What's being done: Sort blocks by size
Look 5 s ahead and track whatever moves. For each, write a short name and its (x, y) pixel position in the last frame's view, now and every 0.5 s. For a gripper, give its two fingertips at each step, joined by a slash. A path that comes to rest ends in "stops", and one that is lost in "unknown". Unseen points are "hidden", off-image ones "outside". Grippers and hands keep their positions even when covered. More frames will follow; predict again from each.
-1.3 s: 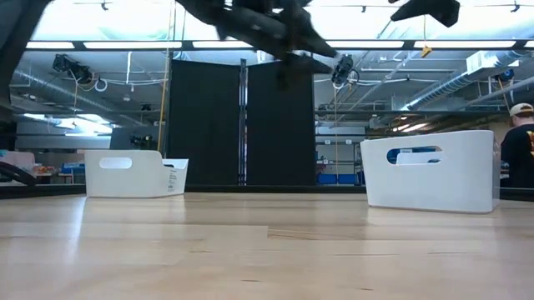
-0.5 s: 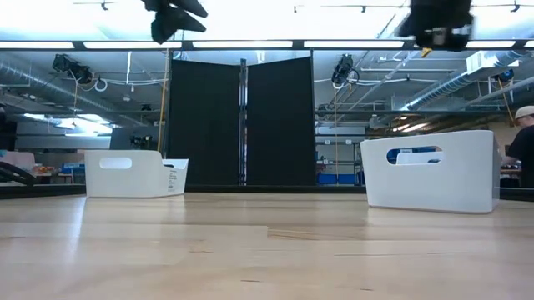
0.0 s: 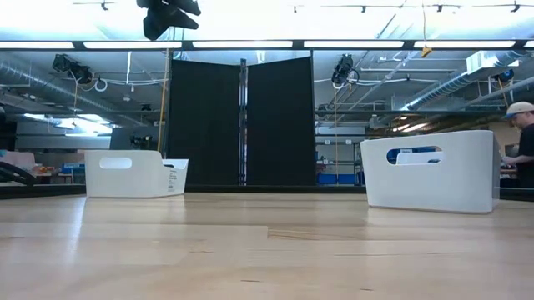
robot's left gripper: (198, 28)/(200, 15) (198, 29)/(200, 16) (198, 29)/(200, 17) (197, 30)/(200, 17) (197, 30)/(200, 18) (197, 31)/(200, 19) (197, 32)/(200, 20) (205, 19)/(208, 7) outside outside outside
robot's right gripper: outside outside outside outside outside outside outside outside (312, 12)/(316, 26) (170, 89)/(177, 96) (138, 105)/(148, 116)

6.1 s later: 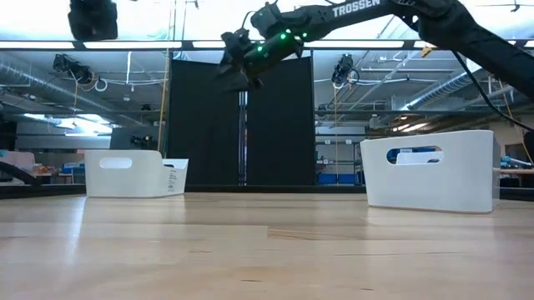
robot's left gripper: (114, 39)/(113, 20) (45, 75)/(22, 45) outside outside outside outside (115, 70)/(116, 58) (149, 91)/(158, 87) (142, 130)/(158, 126) (167, 118)/(182, 104) (188, 97)/(194, 81)
robot's right gripper: (209, 75)/(220, 88) (233, 58)/(242, 71) (299, 42)/(307, 57) (330, 17)/(338, 32) (330, 17)/(338, 32) (330, 17)/(338, 32) (328, 12)/(335, 28) (327, 13)/(331, 31) (329, 10)/(333, 31) outside/(350, 29) outside/(418, 31)

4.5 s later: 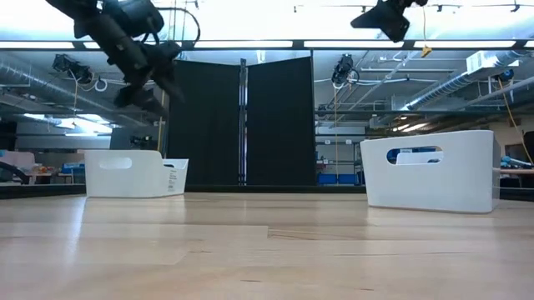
small blue block: hidden hidden hidden hidden hidden hidden hidden hidden hidden (271, 35) (188, 75)
robot's left gripper: (167, 118)/(182, 104) (188, 97)/(194, 81) (198, 85)/(201, 67) (199, 69)/(200, 46) (144, 56)/(143, 28) (144, 58)/(143, 31) (144, 58)/(144, 32) (144, 58)/(144, 32) (143, 57)/(142, 29) outside outside
robot's right gripper: outside/(350, 29) outside/(418, 31) outside/(532, 74) outside outside outside outside outside outside/(532, 101) (266, 30)/(265, 32) (181, 66)/(188, 71)

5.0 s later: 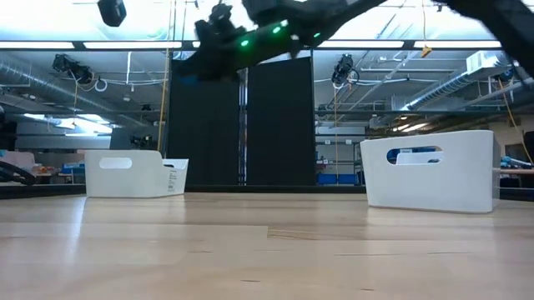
small blue block: (188, 75) (150, 91) hidden hidden hidden hidden hidden hidden hidden hidden hidden
robot's left gripper: outside outside outside (149, 59)/(157, 38) (105, 68)/(121, 51) outside outside outside outside outside outside
robot's right gripper: (181, 66)/(188, 71) (138, 81)/(149, 89) (184, 61)/(196, 71) (239, 61)/(244, 67) (294, 50)/(298, 54) (306, 29)/(307, 33) (306, 30)/(307, 33) (306, 31)/(308, 34) (305, 30)/(307, 33) (302, 26)/(303, 30) (301, 23)/(302, 26)

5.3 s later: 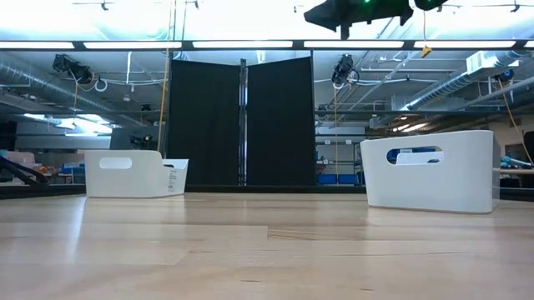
robot's left gripper: outside outside (236, 110)/(242, 106) (336, 82)/(341, 77) (416, 92)/(422, 82) (395, 76)/(404, 53) (274, 32)/(275, 18) (212, 17)/(211, 2) (205, 18)/(204, 3) stops
robot's right gripper: (303, 14)/(304, 17) outside/(312, 1) outside outside outside outside outside outside outside outside outside

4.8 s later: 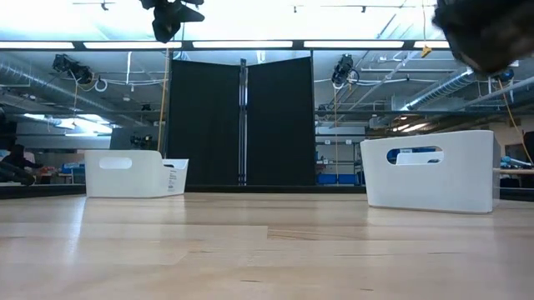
long purple block: hidden hidden (423, 96) (219, 69) (241, 74) (263, 80) (360, 88) hidden hidden hidden hidden
robot's left gripper: (203, 19)/(202, 4) (203, 17)/(202, 1) (199, 1)/outside outside outside outside (180, 15)/(182, 1) (184, 18)/(187, 5) (163, 24)/(163, 18) (143, 47)/(143, 47) (147, 71)/(147, 71)
robot's right gripper: outside outside (390, 87)/(401, 102) (212, 62)/(217, 68) (175, 81)/(178, 86) (207, 78)/(211, 82) (352, 86)/(354, 91) (425, 91)/(425, 108) (413, 54)/(413, 55) (424, 58)/(424, 59) (417, 77)/(417, 77)

